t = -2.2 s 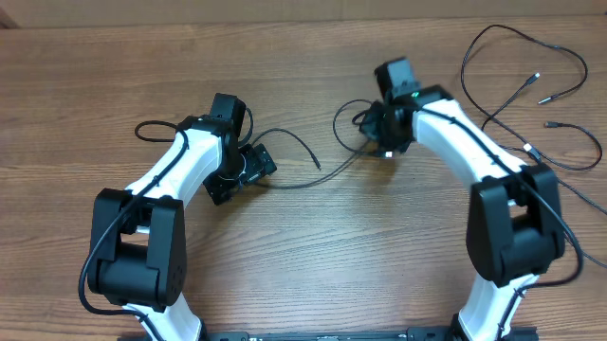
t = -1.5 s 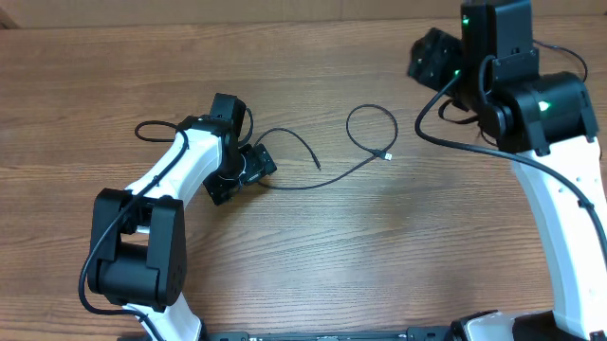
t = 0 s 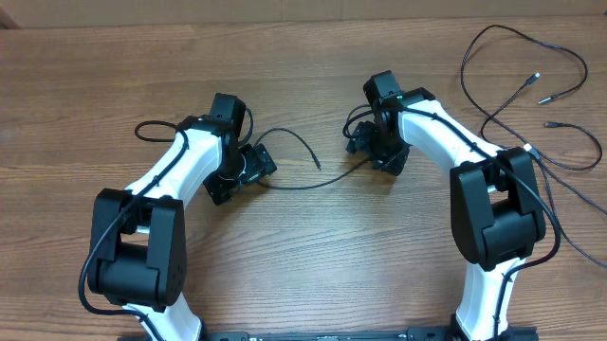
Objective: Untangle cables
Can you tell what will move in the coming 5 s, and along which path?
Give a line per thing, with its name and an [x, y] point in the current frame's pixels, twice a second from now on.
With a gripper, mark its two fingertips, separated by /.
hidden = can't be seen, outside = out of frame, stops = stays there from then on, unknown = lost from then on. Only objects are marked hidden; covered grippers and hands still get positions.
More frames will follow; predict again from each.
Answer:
short black USB cable: [324, 152] [323, 153] [322, 153] [320, 153] [340, 151] [373, 148] [406, 145] [421, 149] stops
robot's left gripper: [233, 196]/[269, 173] [233, 196]/[269, 173] [225, 180]/[267, 172] [191, 129]/[246, 128] stops
robot's right gripper: [355, 153]/[383, 168] [351, 152]/[372, 164] [354, 156]/[371, 166] [354, 150]/[362, 156] [356, 150]/[356, 150] [383, 74]/[383, 74] outside [584, 61]/outside [485, 104]/[529, 135] [452, 110]/[494, 124] [417, 104]/[452, 107]

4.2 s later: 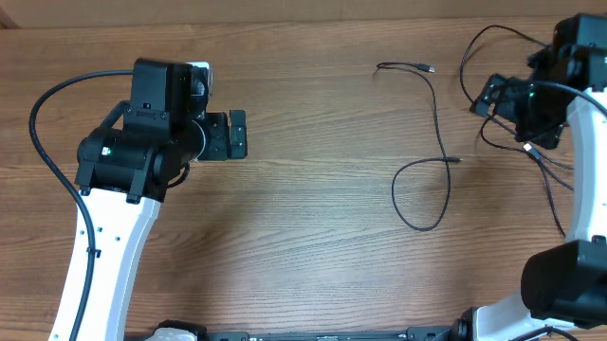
short black USB cable: [423, 152] [423, 152] [423, 151] [422, 151] [429, 139] [465, 105] [535, 139] hidden [586, 235] [577, 223] [575, 223]
robot's right gripper: [474, 110]/[520, 134] [437, 104]/[476, 112] [411, 112]/[445, 115] [423, 115]/[432, 116] [428, 128]/[428, 128] [535, 12]/[535, 12] outside outside outside outside outside

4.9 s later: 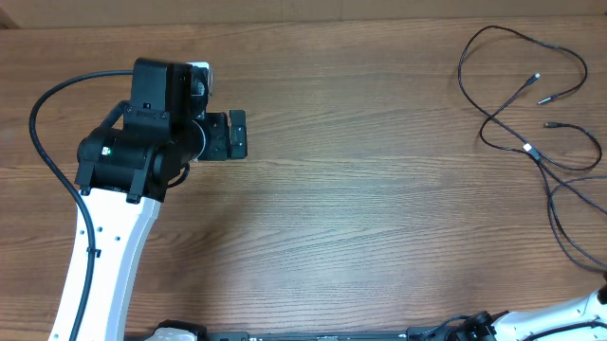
robot's left gripper: [189, 129]/[244, 128] [189, 129]/[244, 128] [189, 129]/[244, 128] [189, 129]/[244, 128] [189, 129]/[244, 128] [189, 129]/[244, 128] [188, 135]/[243, 134] [176, 122]/[234, 125] [151, 154]/[207, 157] [140, 190]/[192, 185] [154, 203]/[203, 197]
robot's right gripper: outside outside [535, 98]/[572, 128] [407, 103]/[450, 107] [385, 98]/[428, 96] stops

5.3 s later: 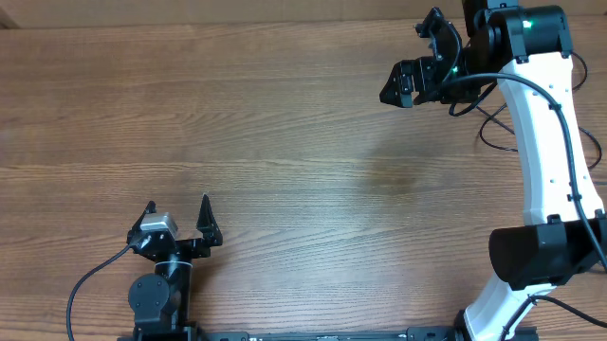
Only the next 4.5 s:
robot's right gripper: [386, 98]/[429, 96] [386, 98]/[429, 96] [386, 98]/[429, 96] [383, 60]/[426, 52] [385, 107]/[428, 92] [391, 154]/[435, 129] [395, 179]/[443, 149] [395, 202]/[442, 175] [411, 202]/[460, 185] [437, 191]/[488, 188]

